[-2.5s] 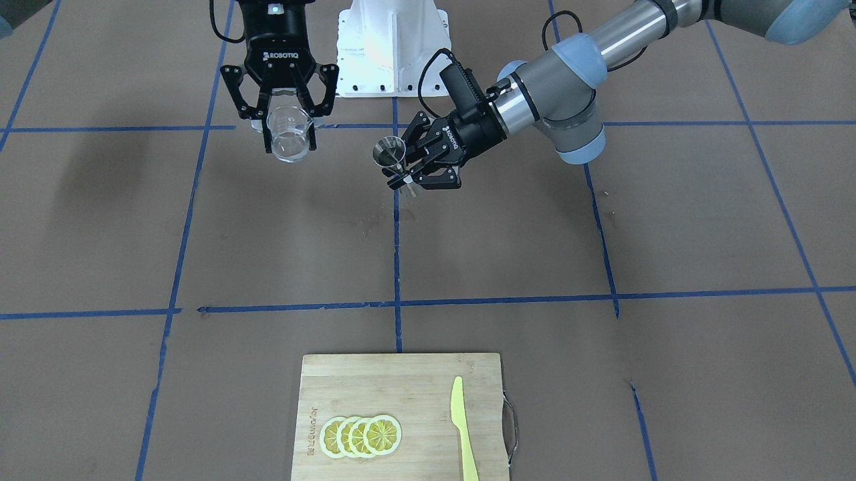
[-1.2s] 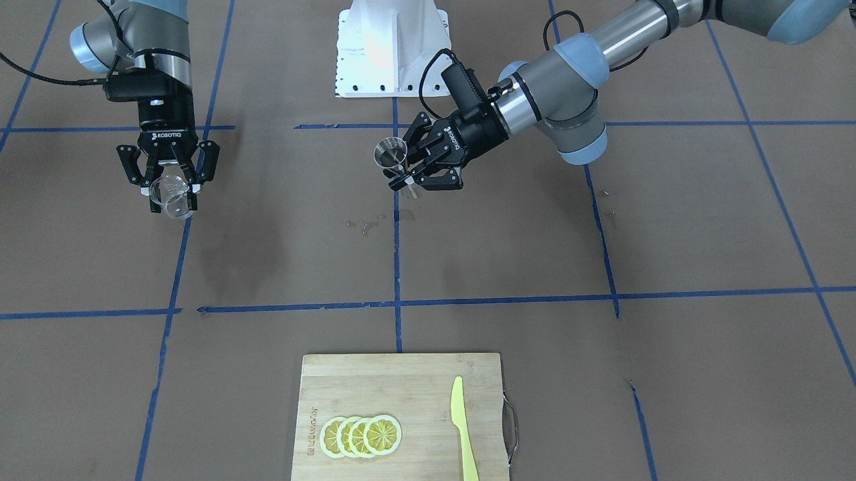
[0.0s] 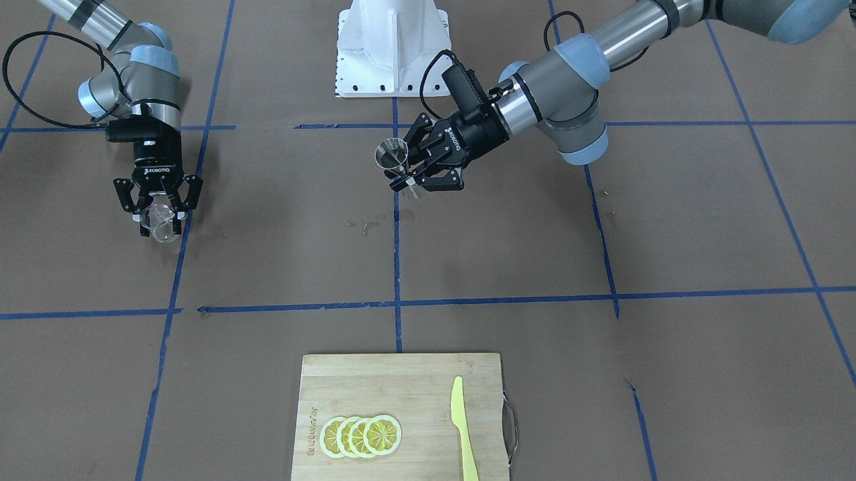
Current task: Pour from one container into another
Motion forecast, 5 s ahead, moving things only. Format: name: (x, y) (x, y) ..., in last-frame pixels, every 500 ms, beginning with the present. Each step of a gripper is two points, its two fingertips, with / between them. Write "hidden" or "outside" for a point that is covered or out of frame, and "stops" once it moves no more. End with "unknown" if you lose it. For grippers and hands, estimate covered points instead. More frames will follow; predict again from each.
robot's right gripper: (176, 236)/(147, 238) (181, 234)/(154, 236) (183, 234)/(155, 236) (183, 235)/(155, 237) (186, 233)/(151, 236) (189, 232)/(149, 235) (200, 221)/(147, 226) (196, 214)/(139, 221) (132, 259)/(68, 267) (17, 285)/outside outside

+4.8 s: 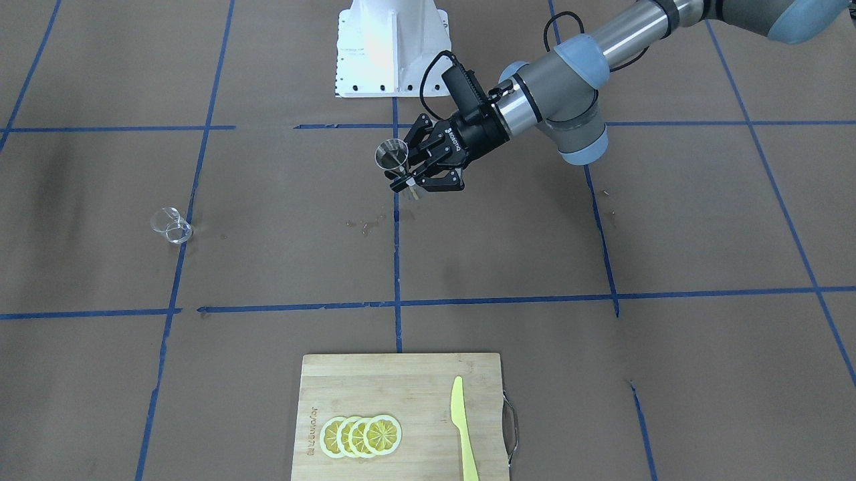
steel jigger: (397, 164) (398, 166) (438, 173) (482, 181) (532, 190) (616, 201) (646, 220) (649, 232) (649, 243) (655, 229) (661, 214)
robot's left gripper: (393, 188)/(388, 178) (394, 189)/(389, 179) (396, 191)/(392, 181) (444, 208)/(438, 198) (524, 214)/(516, 204) (602, 225)/(591, 216) (640, 246)/(627, 241) (651, 258)/(639, 257) (648, 258)/(638, 259) (670, 244)/(661, 247) (690, 232)/(680, 234)

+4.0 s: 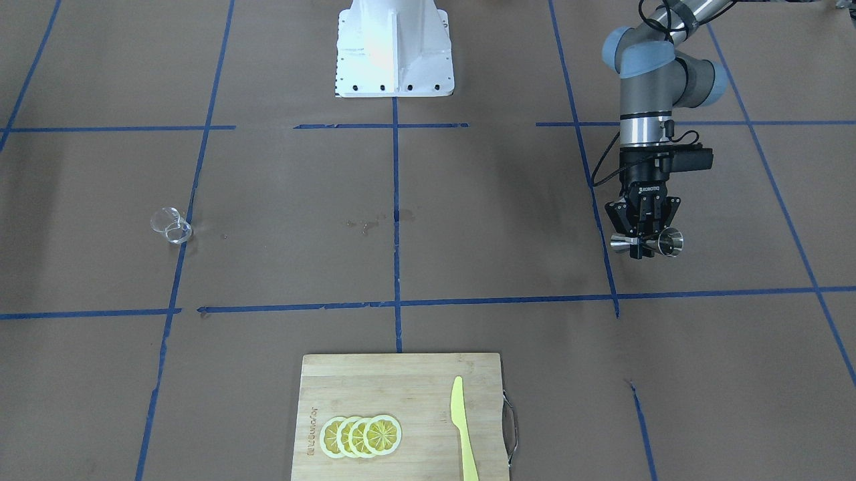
steel jigger: (649, 243) (655, 229) (661, 214) (660, 202) (638, 196) (627, 193) (624, 192) stops
robot's left gripper: (648, 257)/(638, 259) (671, 244)/(662, 246) (690, 231)/(680, 234) (664, 222)/(653, 224) (640, 215)/(629, 217) (629, 211)/(618, 213) (625, 211)/(615, 212) (624, 211)/(615, 212) (631, 209)/(608, 211) (640, 203)/(598, 206) (640, 200)/(599, 202)

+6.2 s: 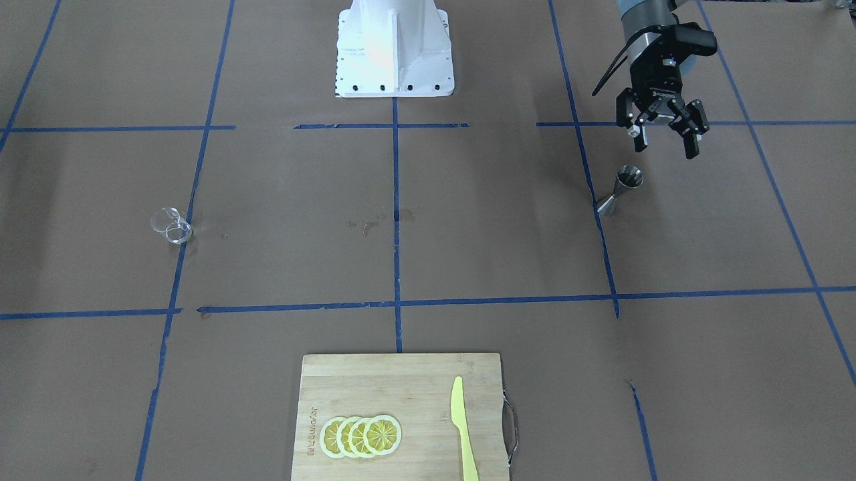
robot's left gripper: (692, 157)/(645, 150) (693, 152)/(640, 140) (683, 159)/(627, 148) (651, 165)/(589, 158) (633, 208)/(567, 198) (772, 264)/(690, 245) outside outside outside stops

